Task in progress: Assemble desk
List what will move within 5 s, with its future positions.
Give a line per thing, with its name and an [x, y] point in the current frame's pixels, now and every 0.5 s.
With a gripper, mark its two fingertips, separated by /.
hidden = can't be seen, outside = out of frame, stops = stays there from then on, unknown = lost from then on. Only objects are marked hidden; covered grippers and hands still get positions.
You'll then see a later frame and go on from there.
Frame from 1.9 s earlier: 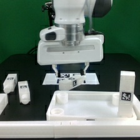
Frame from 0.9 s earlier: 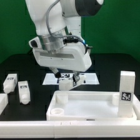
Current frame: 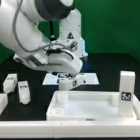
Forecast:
white desk leg: [72, 82] [72, 82] [72, 82] [72, 82] [73, 80] [71, 68] [71, 67] [64, 63] [60, 60] [56, 63] [54, 68]
gripper: [57, 74]/[72, 76] [59, 78]/[73, 80] [59, 79]/[72, 82] [61, 83]/[74, 87] [65, 84]/[71, 86] [62, 67]/[68, 68] [63, 67]/[70, 67] [56, 56]/[65, 54] [51, 50]/[62, 49] [49, 52]/[60, 51] [47, 56]/[59, 55]

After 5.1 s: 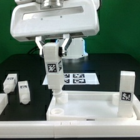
white desk leg: [54, 69] [58, 77] [56, 82] [52, 86] [54, 86] [55, 85] [56, 88] [54, 90] [54, 90] [55, 90] [58, 90]
white desk top: [92, 106] [92, 106] [92, 106] [92, 106] [92, 106] [92, 106] [92, 106] [89, 106] stops
gripper: [47, 56]/[59, 56] [50, 64]/[63, 63] [49, 70]/[62, 70] [46, 74]/[58, 74] [47, 74]/[60, 74] [48, 72]/[60, 72] [49, 76]/[61, 77] [48, 78]/[60, 78] [44, 74]/[66, 74] [39, 75]/[67, 72] [38, 75]/[61, 74]

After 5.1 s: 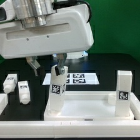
gripper: [42, 75]/[58, 74] [59, 68]/[59, 68] [57, 68]/[61, 68] [48, 67]/[72, 67] [39, 72]/[68, 73] [43, 73]/[64, 73] [53, 73]/[54, 73] [57, 69]/[57, 69] [52, 72]/[72, 72] [42, 72]/[70, 72] [42, 72]/[69, 73]

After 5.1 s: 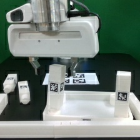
white desk leg: [56, 88] [56, 89] [55, 90] [56, 92] [56, 92] [57, 92] [57, 92] [59, 92] [61, 93] stops
white desk top: [89, 106] [89, 106] [89, 106] [91, 106] [91, 106] [91, 106] [91, 106] [93, 106] [95, 106] stops
white desk leg: [123, 95] [123, 94] [124, 93] [127, 93] [127, 93] [127, 93] [127, 93] [129, 93] [130, 93] stops
gripper: [42, 74]/[68, 75] [45, 77]/[65, 78] [49, 78]/[58, 80] [51, 80]/[53, 83] [51, 78]/[58, 82] [44, 78]/[66, 79] [41, 82]/[71, 80] [51, 81]/[62, 81] [53, 80]/[57, 83] [53, 80]/[54, 83] [50, 80]/[66, 85]

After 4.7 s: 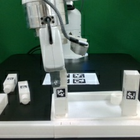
gripper: [54, 79]/[55, 85] [49, 80]/[70, 84] [47, 80]/[77, 78] [53, 79]/[66, 80] [54, 79]/[59, 82] [60, 79]/[57, 82] [63, 79]/[59, 85] [59, 79]/[70, 84] [53, 81]/[73, 84] [57, 81]/[62, 85] [62, 81]/[62, 86]

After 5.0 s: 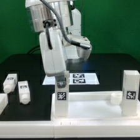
gripper: [62, 81]/[62, 86] [59, 81]/[71, 85] [51, 81]/[77, 83] [52, 83]/[74, 83] [56, 82]/[64, 85] [62, 82]/[63, 86] [65, 82]/[60, 88] [54, 83]/[66, 88] [49, 85]/[76, 87] [55, 85]/[67, 87] [57, 84]/[60, 88]

